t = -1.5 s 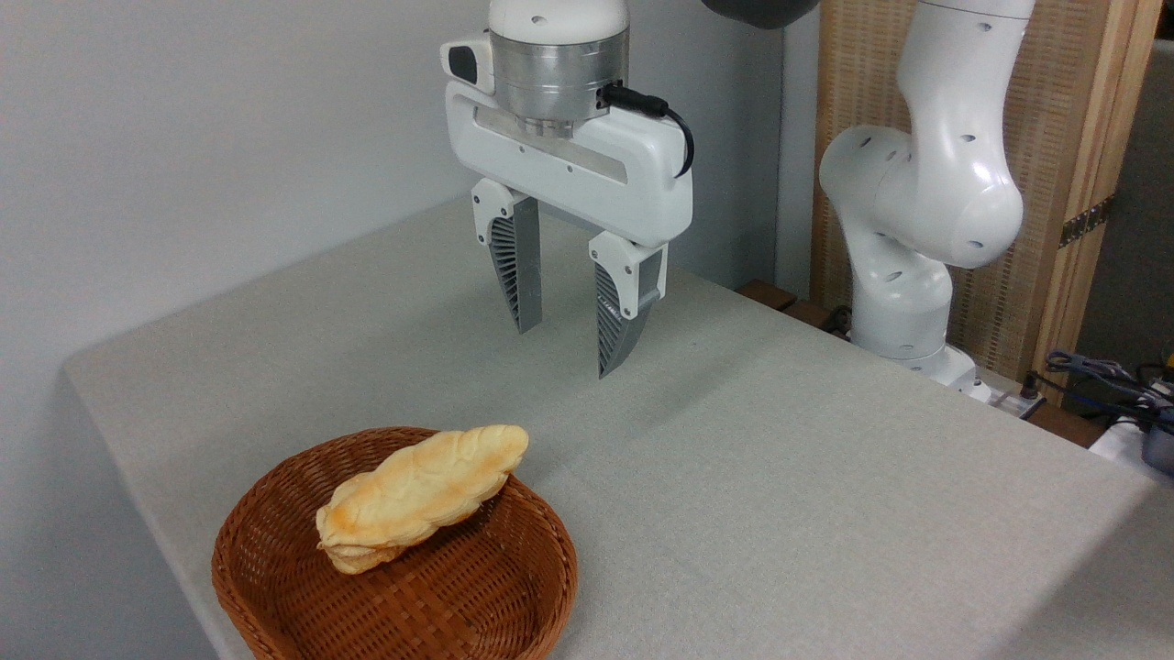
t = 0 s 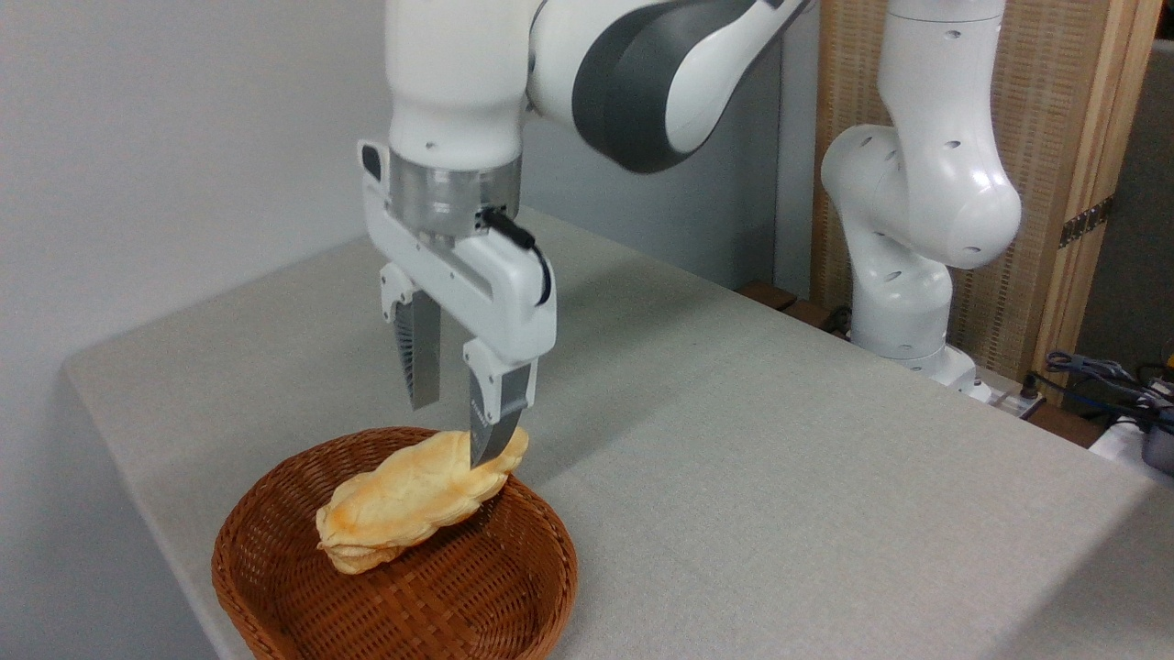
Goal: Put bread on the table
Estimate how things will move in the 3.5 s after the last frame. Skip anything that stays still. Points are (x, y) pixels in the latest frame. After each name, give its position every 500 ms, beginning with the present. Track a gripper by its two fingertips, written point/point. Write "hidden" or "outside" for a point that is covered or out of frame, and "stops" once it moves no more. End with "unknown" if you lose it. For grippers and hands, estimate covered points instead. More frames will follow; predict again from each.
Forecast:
long braided bread: (422, 486) (422, 486) (423, 487) (430, 477) (468, 431) (506, 385) (538, 364) (552, 374)
robot gripper: (416, 409)/(473, 467) (412, 456)/(465, 511) (415, 467)/(465, 520) (426, 458)/(462, 502) (462, 412)/(497, 452) (498, 367)/(533, 402) (529, 347)/(563, 380) (545, 358)/(576, 392)

